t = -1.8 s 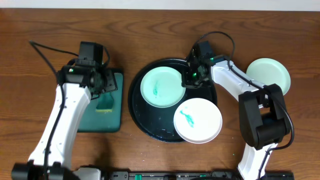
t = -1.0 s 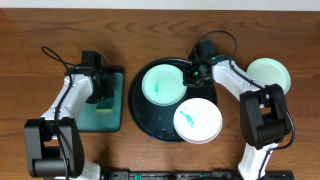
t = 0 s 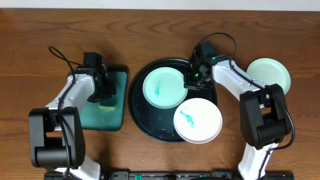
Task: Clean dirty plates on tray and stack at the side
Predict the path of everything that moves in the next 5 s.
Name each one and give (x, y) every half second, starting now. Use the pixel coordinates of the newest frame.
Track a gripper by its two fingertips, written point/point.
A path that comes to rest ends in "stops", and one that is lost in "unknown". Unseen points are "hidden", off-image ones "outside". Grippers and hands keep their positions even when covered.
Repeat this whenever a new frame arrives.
green and yellow sponge: (107, 101) (98, 70) (92, 59) (91, 57) (91, 57) (98, 64) (108, 77) (125, 88) (142, 95) (156, 98) (170, 97)
mint green plate: (165, 88) (165, 88) (165, 88) (165, 88) (165, 88) (165, 88) (165, 89) (163, 90) (160, 92) (161, 93) (162, 93)
robot's left gripper: (108, 95)/(109, 95) (95, 78)/(96, 77) (88, 69)/(89, 69) (88, 69)/(89, 69) (88, 69)/(89, 69) (94, 75)/(95, 75) (103, 97)/(104, 97) (125, 81)/(126, 81) (143, 91)/(144, 91) (152, 94)/(153, 94) (175, 95)/(176, 95)
robot's right gripper: (185, 86)/(185, 86) (185, 86)/(185, 86) (185, 86)/(185, 86) (185, 86)/(185, 86) (185, 86)/(185, 86) (185, 86)/(185, 86) (185, 87)/(185, 87) (182, 88)/(182, 88) (179, 89)/(179, 89) (180, 91)/(180, 91) (182, 91)/(182, 91)

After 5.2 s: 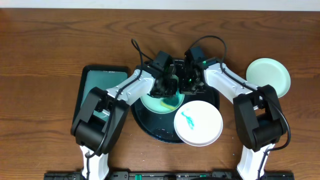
green and yellow sponge: (170, 97) (147, 88) (137, 93) (144, 98) (147, 100) (147, 100) (147, 100) (147, 100) (147, 100) (148, 102) (150, 104)
mint green plate: (162, 93) (154, 89) (144, 92) (151, 97) (154, 100) (154, 100) (154, 100) (154, 100) (154, 100) (152, 99) (151, 98)
white plate: (198, 123) (194, 120) (192, 115) (199, 120) (202, 122) stops
round black tray: (175, 101) (171, 98) (163, 96) (169, 100) (171, 102) stops
rectangular basin of teal water: (102, 98) (102, 98) (94, 98) stops
robot's left gripper: (171, 94)/(172, 94) (144, 81)/(145, 81) (136, 88)/(137, 88) (148, 95)/(149, 95) (149, 95)/(150, 95) (149, 95)/(150, 95) (149, 95)/(150, 95) (149, 95)/(150, 95) (149, 96)/(150, 96) (155, 98)/(156, 99) (156, 101)/(157, 101)
robot's right gripper: (182, 92)/(182, 92) (175, 92)/(175, 92) (177, 94)/(177, 94) (174, 89)/(184, 89) (177, 91)/(186, 92) (180, 85)/(188, 86) (169, 94)/(177, 93) (169, 93)/(174, 93) (171, 93)/(171, 93) stops

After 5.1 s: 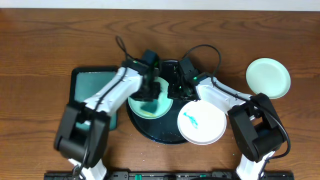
green and yellow sponge: (150, 105) (118, 98) (101, 103) (101, 106) stops
mint green plate: (150, 98) (150, 96) (150, 96) (150, 96) (146, 99) (151, 89) (172, 82) (186, 79) (189, 71) (191, 66) (193, 66)
robot's left gripper: (150, 99)/(151, 99) (115, 90)/(116, 90) (98, 96)/(99, 96) (91, 102)/(108, 97) (84, 94)/(104, 85) (90, 95)/(110, 87) stops
robot's right gripper: (170, 95)/(170, 95) (170, 95)/(170, 95) (170, 95)/(170, 95) (170, 95)/(170, 95) (167, 100)/(167, 100) (172, 90)/(172, 90) (195, 78)/(195, 78) (208, 72)/(208, 72) (200, 62)/(200, 62) (196, 60)/(196, 60) (196, 59)/(196, 59)

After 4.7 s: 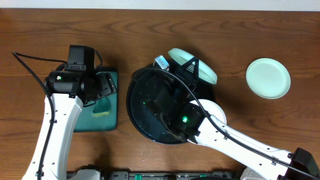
mint green plate: (193, 66) (193, 66) (208, 63) (223, 60) (238, 57) (249, 64) (259, 72) (267, 78) stops
robot's right gripper: (196, 60)/(196, 60) (196, 60)/(196, 60) (177, 79)/(177, 79) (194, 78)/(194, 78) (261, 70)/(261, 70) (283, 91)/(283, 91) (276, 84)/(280, 93) (258, 67)/(273, 83) (226, 96)/(241, 107) (216, 118)/(227, 124) (217, 123)/(223, 127)

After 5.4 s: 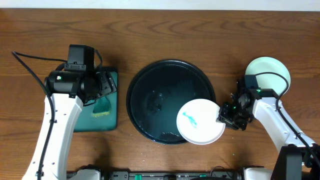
green and yellow sponge: (101, 106) (101, 106) (101, 106) (101, 106) (101, 106) (101, 106) (101, 107) (102, 105) (99, 64) (90, 54) (90, 55)
white plate: (201, 122) (199, 121) (197, 110) (182, 98) (175, 97) (173, 98) stops
robot's left gripper: (91, 94)/(111, 85) (91, 94)/(111, 85) (91, 94)/(111, 85) (91, 91)/(111, 83) (93, 91)/(108, 85) (90, 98)/(101, 93) (100, 103)/(104, 101) (101, 100)/(102, 100) (95, 73)/(97, 73) (87, 68)/(88, 68) (85, 68)/(87, 68)
robot's right gripper: (217, 120)/(222, 124) (217, 116)/(222, 120) (217, 119)/(217, 119) (200, 108)/(200, 108) (193, 106)/(193, 106) (192, 106)/(192, 106) stops

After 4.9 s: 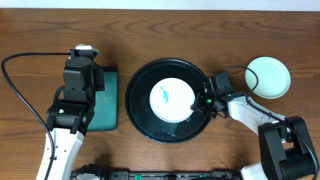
green and yellow sponge: (89, 53) (94, 64) (99, 75) (127, 90) (145, 96) (158, 101) (163, 104) (167, 106) (159, 106) (145, 105) (166, 111)
white plate: (173, 100) (171, 102) (169, 104) (164, 109) (169, 108) (166, 104) (163, 107) (159, 107) (157, 107) (155, 107) (159, 109)
robot's left gripper: (85, 68)/(87, 68) (85, 69)/(87, 69) (94, 86)/(95, 86) (127, 93)/(128, 92) (143, 95)/(145, 95) (156, 101)/(157, 101) (168, 104)/(169, 104) (172, 109)/(173, 109) (138, 99)/(139, 99) (144, 104)/(145, 104) (173, 114)/(173, 115)
robot's right gripper: (191, 108)/(191, 108) (191, 108)/(191, 108) (190, 110)/(190, 110) (183, 114)/(183, 114) (190, 104)/(190, 104) (186, 107)/(186, 107) (184, 108)/(184, 108) (182, 110)/(182, 110) (180, 110)/(180, 110) (179, 110)/(179, 110) (182, 110)/(182, 110)

